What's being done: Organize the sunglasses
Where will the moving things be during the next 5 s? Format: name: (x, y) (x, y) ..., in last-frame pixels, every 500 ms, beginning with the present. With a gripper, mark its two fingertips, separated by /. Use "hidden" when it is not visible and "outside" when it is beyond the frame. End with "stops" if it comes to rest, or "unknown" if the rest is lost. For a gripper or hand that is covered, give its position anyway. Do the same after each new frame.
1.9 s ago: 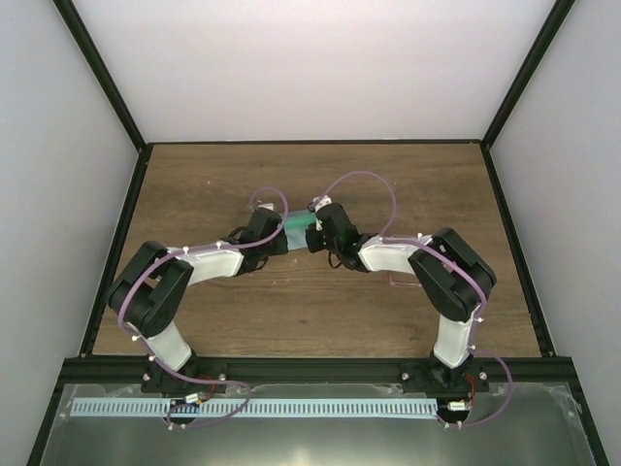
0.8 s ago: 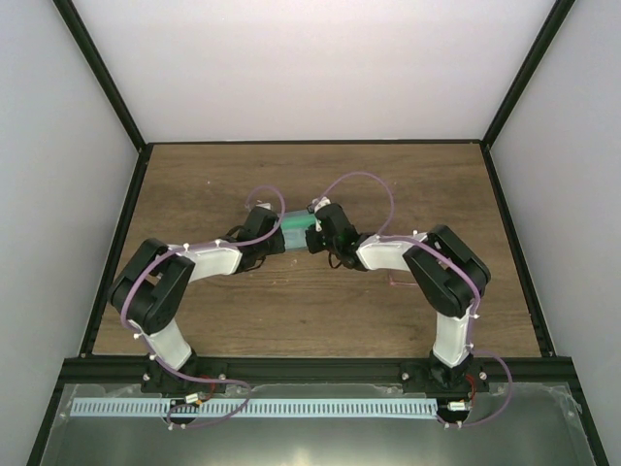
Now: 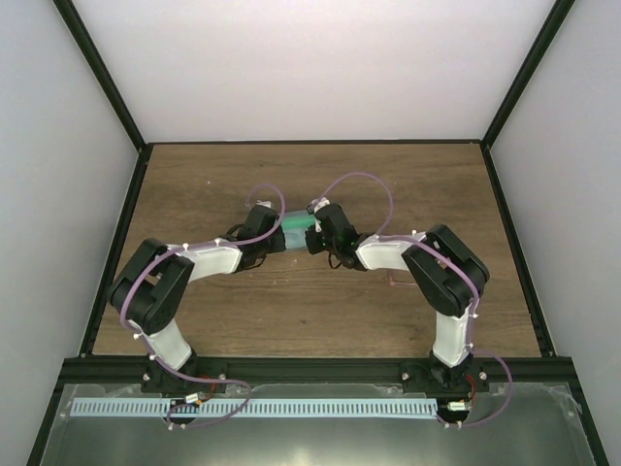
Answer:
robot's left gripper: (277, 234)/(277, 234) (273, 240)/(277, 239) (270, 237)/(281, 236) (270, 232)/(281, 231) (281, 234)/(292, 233) (281, 235)/(292, 234) (285, 228)/(297, 227) (295, 243)/(308, 244) (308, 243)/(332, 247) (313, 250)/(336, 253) (313, 250)/(337, 255)
robot's right gripper: (310, 229)/(310, 229) (310, 228)/(311, 228) (308, 229)/(315, 227) (300, 228)/(300, 228) (306, 231)/(306, 231) (305, 231)/(306, 231) (325, 218)/(340, 215) (368, 242)/(390, 243) (388, 239)/(405, 242) (385, 244)/(397, 245) (387, 245)/(393, 246)

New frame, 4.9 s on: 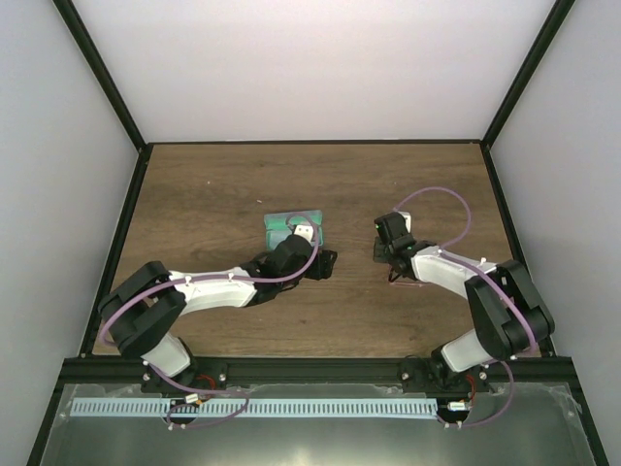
pink sunglasses: (406, 259) (403, 258) (389, 259) (376, 259) (368, 258) stops
robot's left gripper: (313, 250)/(336, 254) (315, 251)/(339, 255) (315, 251)/(339, 256) (300, 258)/(323, 261) (288, 253)/(319, 252) (282, 253)/(309, 246) (306, 253)/(334, 246) (325, 247)/(352, 241) (330, 252)/(354, 248) (339, 251)/(354, 249) (342, 247)/(358, 247)
robot's right gripper: (386, 245)/(394, 246) (389, 243)/(390, 243) (373, 237)/(374, 237) (349, 245)/(352, 245) (352, 244)/(376, 244) (374, 264)/(398, 273) (386, 269)/(403, 280) (385, 272)/(401, 282) (387, 270)/(398, 278) (384, 267)/(394, 274) (382, 265)/(390, 270)

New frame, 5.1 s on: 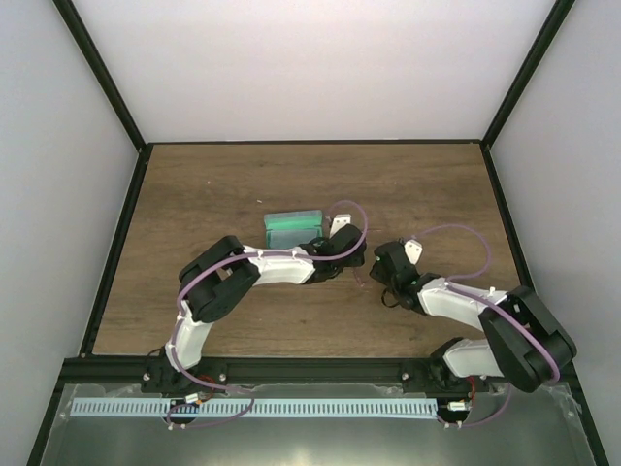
pink sunglasses: (365, 257) (363, 257) (362, 256) (362, 256) (362, 256) (360, 251) (358, 250) (358, 249) (358, 249) (357, 248) (353, 244)
robot's left gripper: (345, 245)/(361, 245) (346, 244)/(363, 245) (344, 240)/(363, 242) (339, 237)/(360, 239) (327, 240)/(347, 240) (328, 246)/(348, 245) (329, 246)/(348, 246) (322, 243)/(348, 244) (325, 245)/(351, 247) stops
robot's right gripper: (382, 263)/(386, 265) (372, 258)/(375, 259) (360, 257)/(374, 260) (372, 245)/(388, 251) (378, 262)/(389, 266) (366, 256)/(377, 260) (359, 251)/(370, 254) (369, 236)/(397, 242) (372, 228)/(402, 233) (373, 235)/(398, 238) (376, 240)/(390, 242)

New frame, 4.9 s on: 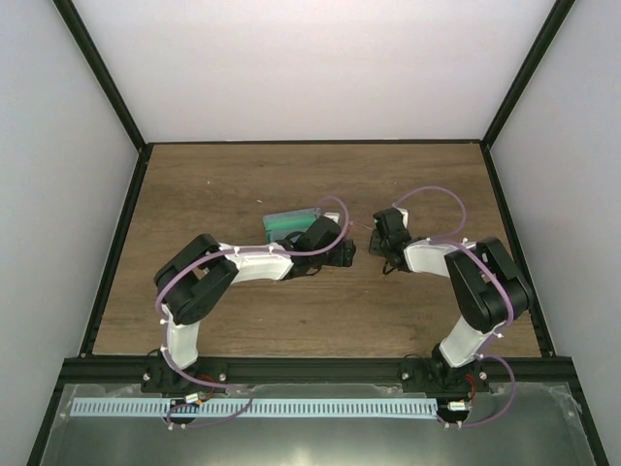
pink sunglasses: (353, 244) (349, 244) (345, 245) (345, 244) (344, 244) (344, 244) (343, 245) (341, 245) (340, 245) (342, 244) (344, 242)
robot's left gripper: (329, 246)/(354, 249) (329, 252)/(354, 255) (331, 257)/(355, 259) (324, 246)/(350, 248) (309, 249)/(336, 251) (314, 251)/(340, 254) (323, 250)/(348, 253) (319, 246)/(344, 249) (312, 248)/(337, 251) (320, 247)/(343, 249) (313, 250)/(337, 253)
robot's right gripper: (376, 239)/(391, 241) (368, 242)/(379, 243) (356, 243)/(366, 244) (366, 233)/(381, 236) (373, 238)/(381, 239) (365, 240)/(372, 241) (354, 244)/(361, 245) (355, 242)/(362, 243) (355, 243)/(362, 244) (353, 244)/(360, 245) (352, 242)/(366, 244)

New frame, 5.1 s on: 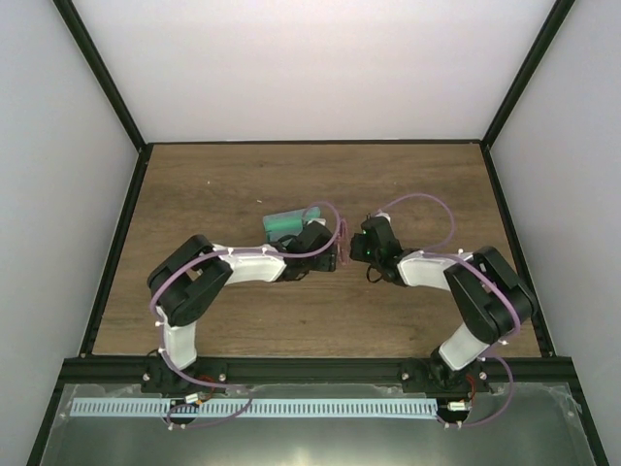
pink sunglasses: (343, 242) (343, 242) (340, 240) (340, 240) (340, 241) (341, 241) (340, 241) (345, 241) (358, 242) (374, 240) hidden
robot's left gripper: (311, 251)/(335, 254) (294, 261)/(318, 264) (293, 260)/(318, 263) (295, 262)/(319, 265) (297, 263)/(321, 266) (295, 263)/(319, 267) (295, 264)/(319, 267) (294, 264)/(318, 267) (296, 264)/(319, 267) (298, 264)/(321, 267) (288, 265)/(312, 269)
robot's right gripper: (351, 241)/(366, 243) (344, 240)/(356, 242) (340, 246)/(351, 247) (345, 242)/(351, 243) (349, 241)/(360, 241) (340, 242)/(352, 241) (338, 246)/(343, 246) (335, 248)/(339, 248) (355, 248)/(356, 248) (368, 251)/(369, 251) (368, 250)/(379, 251)

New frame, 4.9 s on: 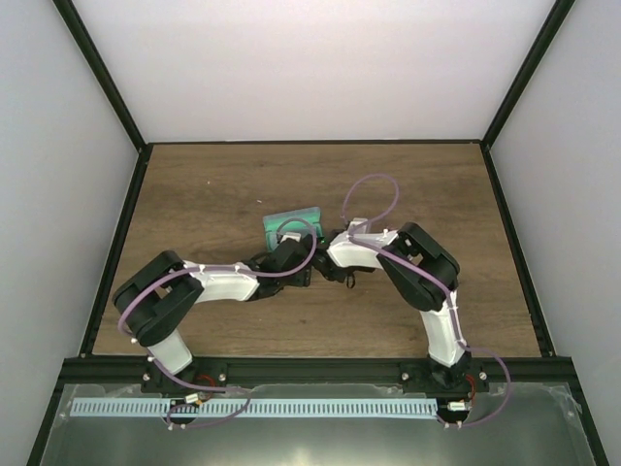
robot's left gripper: (287, 264)/(311, 268) (292, 266)/(316, 270) (293, 267)/(317, 270) (293, 267)/(317, 270) (293, 267)/(317, 270) (290, 262)/(314, 265) (253, 254)/(281, 251) (247, 248)/(263, 244) (242, 229)/(246, 227) (261, 214)/(264, 213) (274, 222)/(276, 221)
robot's right gripper: (369, 248)/(379, 250) (356, 250)/(376, 251) (364, 240)/(380, 242) (366, 243)/(379, 244) (368, 242)/(373, 243) (367, 245)/(375, 246) (367, 244)/(372, 244) (362, 243)/(366, 244) stops

